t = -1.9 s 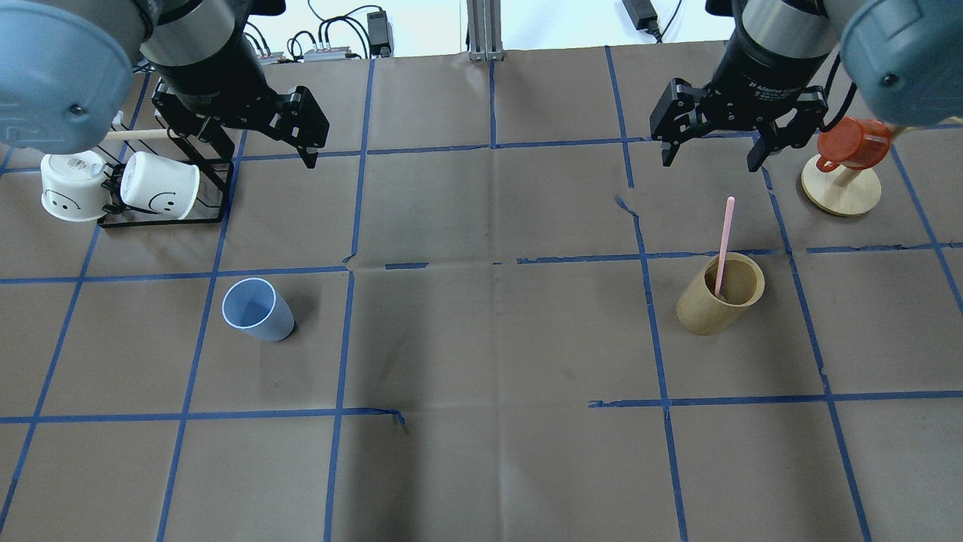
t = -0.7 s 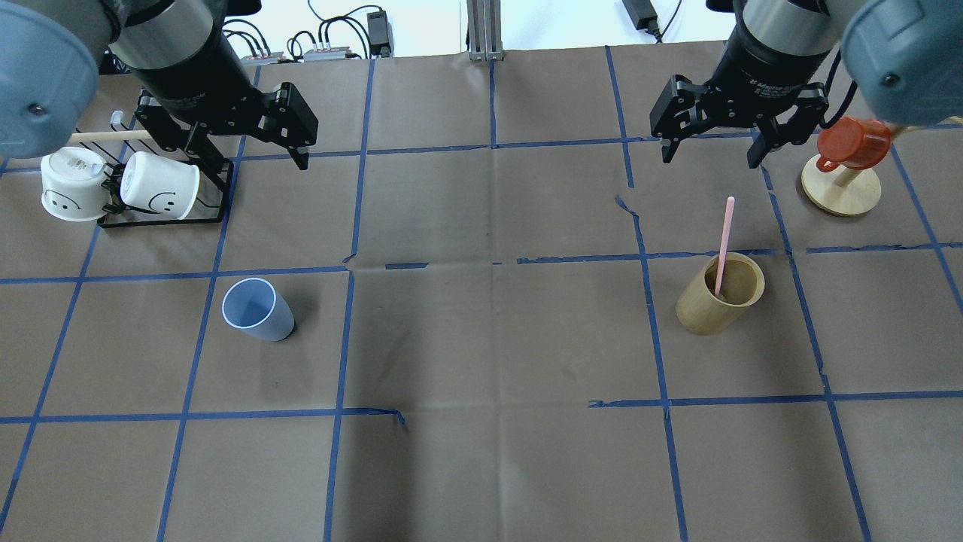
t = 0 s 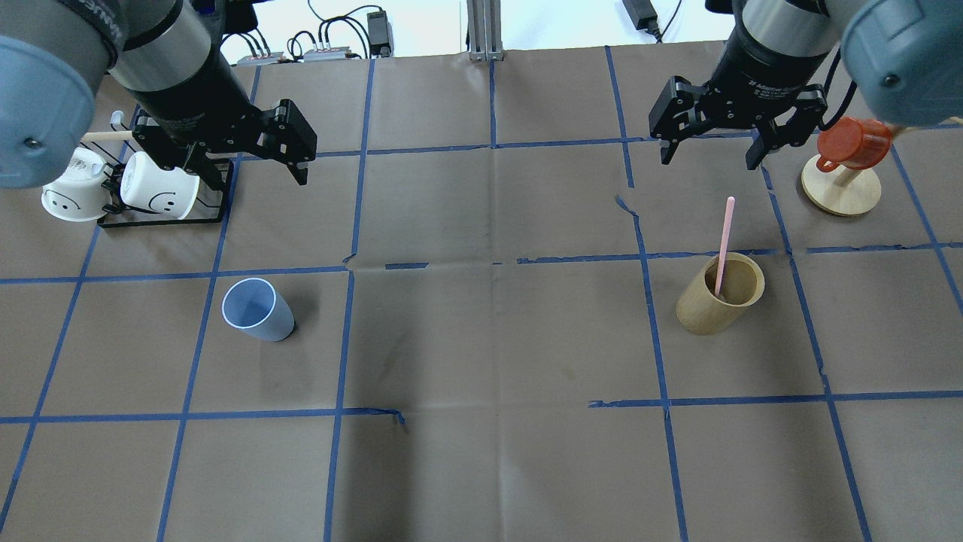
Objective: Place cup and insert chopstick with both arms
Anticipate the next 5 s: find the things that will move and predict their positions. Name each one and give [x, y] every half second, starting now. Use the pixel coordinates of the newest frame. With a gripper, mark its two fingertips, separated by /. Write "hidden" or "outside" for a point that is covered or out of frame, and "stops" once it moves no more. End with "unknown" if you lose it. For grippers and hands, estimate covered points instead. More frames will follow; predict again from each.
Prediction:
light blue cup: [259, 309] [259, 309] [259, 309] [259, 309] [259, 309] [259, 309] [259, 309] [259, 309] [275, 303] [351, 281] [428, 260]
robot's left gripper: [222, 183]/[301, 178] [223, 174]/[301, 168] [220, 175]/[299, 170] [182, 192]/[257, 186] [170, 246]/[231, 238] [183, 278]/[241, 271] [202, 296]/[256, 292] [217, 309]/[260, 307] [239, 310]/[245, 309] [267, 276]/[270, 276] [399, 246]/[402, 245]
robot's right gripper: [667, 158]/[745, 163] [666, 160]/[744, 165] [666, 161]/[743, 166] [667, 166]/[745, 170] [674, 170]/[751, 169] [689, 184]/[763, 172] [692, 191]/[756, 167] [696, 200]/[758, 178] [703, 207]/[759, 185] [699, 217]/[756, 200] [698, 230]/[757, 215]

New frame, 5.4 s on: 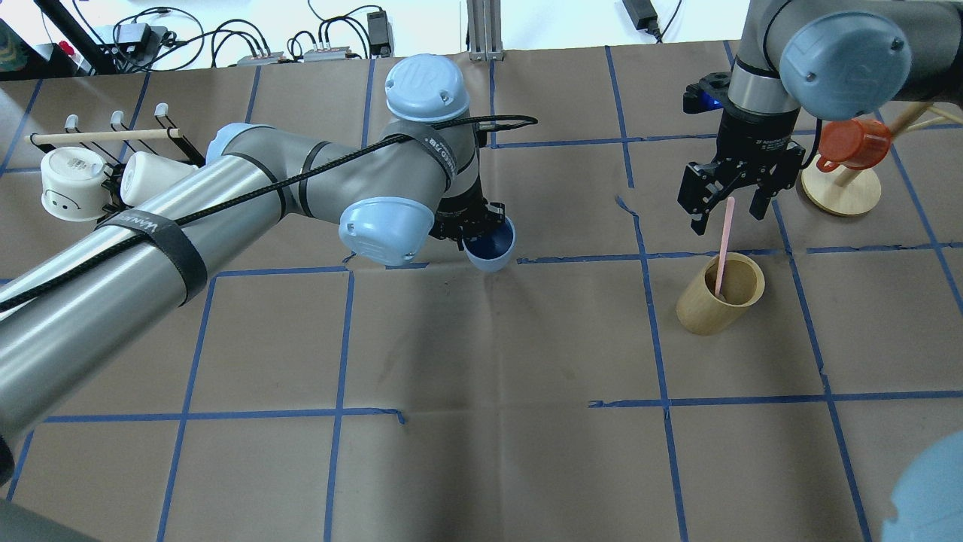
pink chopstick: [724, 251] [723, 254] [722, 256] [729, 236] [728, 186] [666, 133] [577, 100] [518, 140] [497, 175] [489, 202] [493, 221]
robot's left gripper: [462, 244]/[465, 244] [466, 245]/[470, 245] [446, 229]/[489, 226] [363, 195]/[427, 190] [291, 179]/[364, 174] [248, 179]/[324, 174] [237, 177]/[315, 171] stops
robot's right gripper: [699, 230]/[754, 216] [711, 232]/[739, 225] [724, 229]/[730, 227] [733, 207]/[739, 205] [746, 133]/[752, 131] [689, 77]/[697, 77] [599, 46]/[606, 47] [540, 100]/[546, 101] [513, 141]/[519, 141] [504, 161]/[510, 161] [507, 184]/[514, 183]

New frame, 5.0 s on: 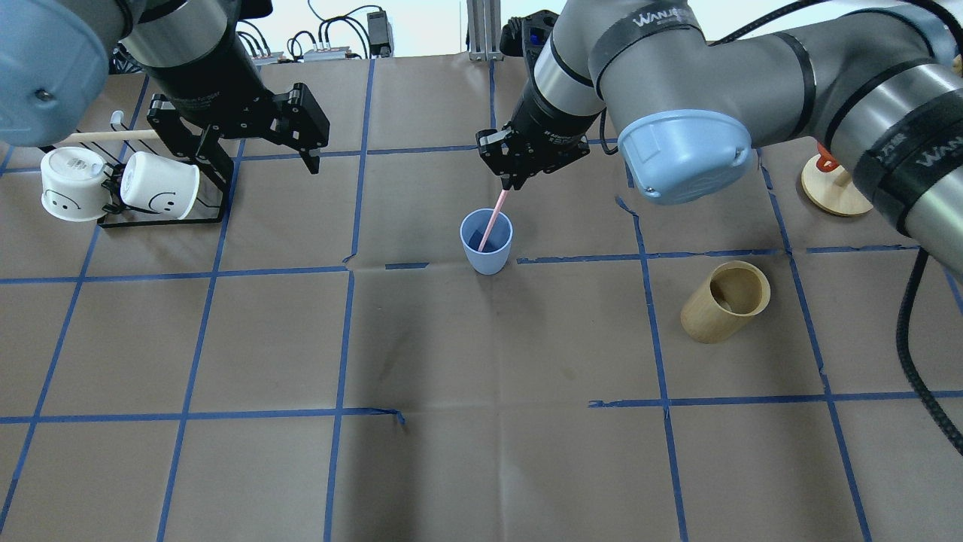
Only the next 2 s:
pink chopstick: [492, 220] [502, 230] [510, 238] stops
robot's right gripper: [507, 183]/[514, 183] [487, 172]/[540, 175] [559, 145]/[628, 143] [645, 156]/[722, 154] [659, 170]/[738, 173]

